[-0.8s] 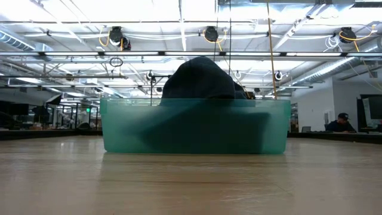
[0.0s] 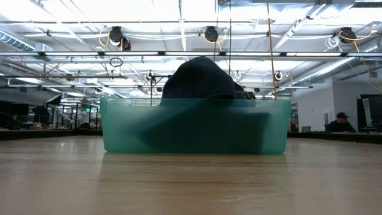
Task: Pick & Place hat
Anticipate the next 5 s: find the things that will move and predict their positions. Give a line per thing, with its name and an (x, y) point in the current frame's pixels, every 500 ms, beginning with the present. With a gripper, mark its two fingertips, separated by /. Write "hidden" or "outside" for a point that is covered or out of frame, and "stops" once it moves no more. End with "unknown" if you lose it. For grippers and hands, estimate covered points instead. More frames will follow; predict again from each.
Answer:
dark navy cap: hidden hidden hidden hidden (180, 27) (178, 55) (184, 84) (187, 88) stops
robot's right gripper: outside outside outside outside outside (177, 23)/(176, 23) (198, 89)/(198, 89) (205, 94)/(203, 102) (209, 62)/(203, 81) (222, 9)/(214, 33) outside

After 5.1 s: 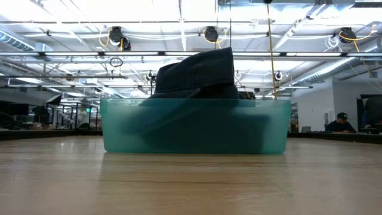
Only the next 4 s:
robot's left gripper: outside outside (92, 11)/(87, 3) (100, 41)/(96, 34) (100, 60)/(96, 54) (97, 69)/(92, 62) stops
robot's right gripper: outside outside (292, 10)/(274, 32) (291, 34)/(275, 54) (287, 55)/(274, 73) (290, 95)/(282, 108) (290, 106)/(284, 118) (288, 101)/(282, 113) (288, 100)/(282, 113)

